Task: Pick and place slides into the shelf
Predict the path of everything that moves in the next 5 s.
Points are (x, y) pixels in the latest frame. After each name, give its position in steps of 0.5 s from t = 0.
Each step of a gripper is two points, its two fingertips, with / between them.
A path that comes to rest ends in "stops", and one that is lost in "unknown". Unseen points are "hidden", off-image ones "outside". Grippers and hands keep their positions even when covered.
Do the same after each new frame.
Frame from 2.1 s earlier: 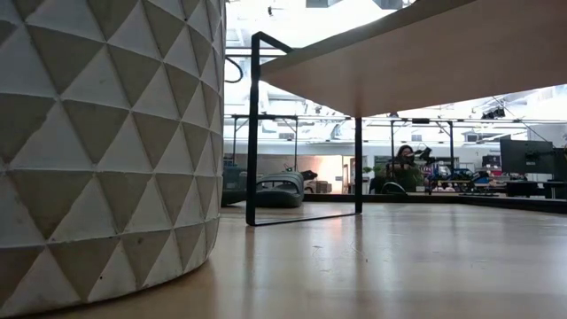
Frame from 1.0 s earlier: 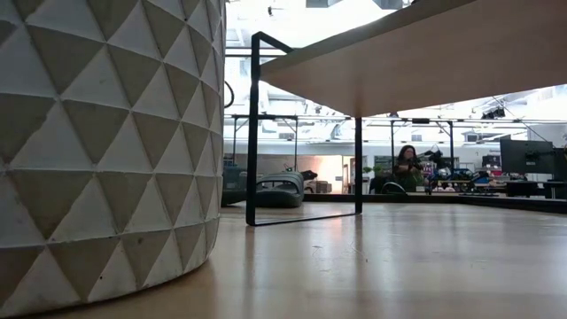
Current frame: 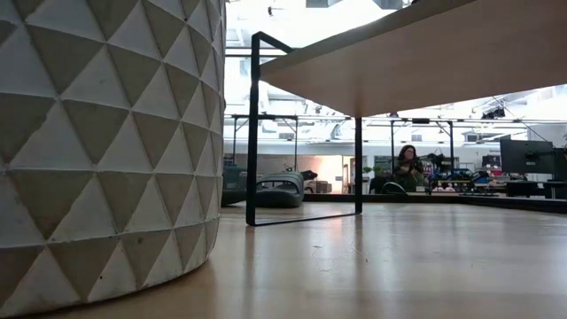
dark grey slide sandal: (225, 187) (225, 187) (225, 187) (224, 187) (223, 187) (218, 183) (223, 130) (233, 71) (239, 34) (245, 9) (235, 1)
left gripper: outside outside (206, 188)/(223, 184) (208, 188)/(225, 183) (213, 188)/(227, 181) (209, 181)/(221, 175) (216, 127)/(229, 119) (223, 66)/(235, 58) outside outside outside

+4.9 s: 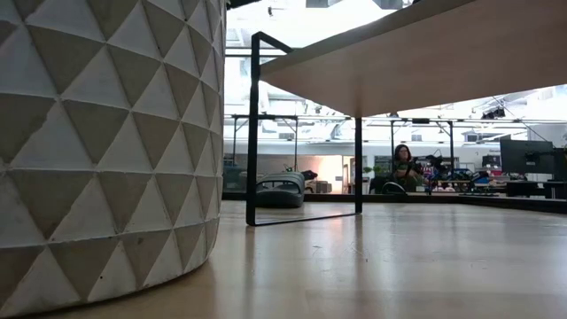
dark grey slide sandal: (234, 1) (237, 1) (237, 1) hidden hidden hidden hidden (330, 0) (331, 0) hidden hidden

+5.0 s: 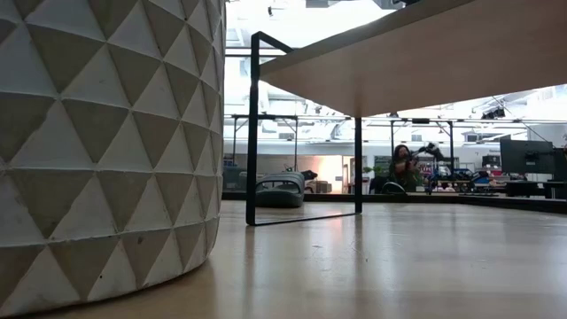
dark grey slide sandal: hidden (359, 0) (345, 6) (353, 15) (363, 11) (365, 19) (363, 25) (357, 28) (348, 29) stops
right gripper: outside outside outside (351, 14)/(365, 14) (369, 7)/(383, 7) (371, 15)/(385, 13) (376, 21)/(389, 19) (381, 25)/(394, 22) stops

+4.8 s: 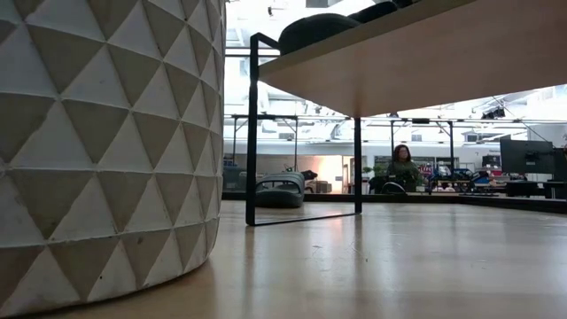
dark grey slide sandal: (345, 29) (344, 33) (340, 34) (330, 35) (324, 38) (320, 39) stops
right gripper: (381, 25)/(393, 22) (381, 27)/(393, 24) (379, 27)/(392, 25) (374, 30)/(386, 27) (373, 31)/(388, 28) (372, 32)/(390, 28) (372, 32)/(391, 28) (373, 29)/(393, 27) (376, 21)/(397, 24) outside outside

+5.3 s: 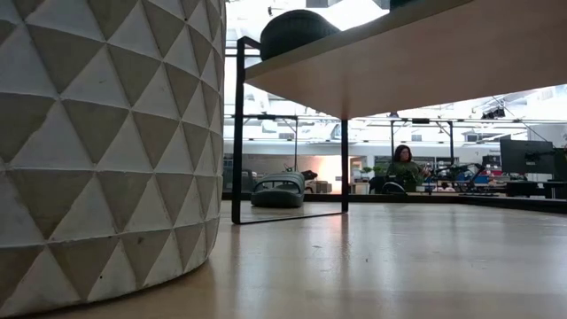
left gripper: outside outside outside outside outside outside (280, 77)/(294, 60) (276, 110)/(286, 89) (241, 117)/(257, 103) (234, 121)/(251, 105) (247, 120)/(261, 97)

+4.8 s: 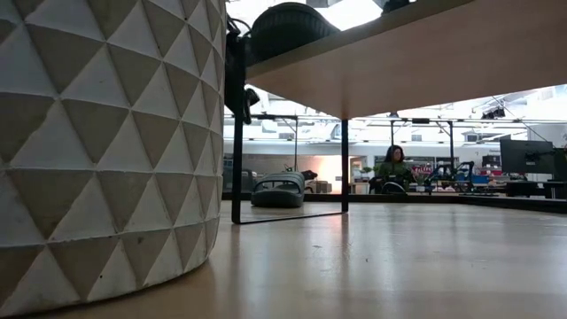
left gripper: (248, 124)/(259, 100) (245, 113)/(264, 92) (236, 97)/(252, 78) (231, 85)/(251, 74) (231, 85)/(251, 74) (232, 88)/(251, 76) (234, 102)/(245, 89) (234, 122)/(245, 109) (229, 136)/(242, 125) (231, 147)/(246, 132) (225, 163)/(233, 151)
right gripper: outside outside (302, 105)/(308, 119) (291, 144)/(298, 155) (296, 158)/(303, 166) (293, 158)/(300, 166) (287, 158)/(294, 165) (291, 153)/(300, 160) outside outside outside

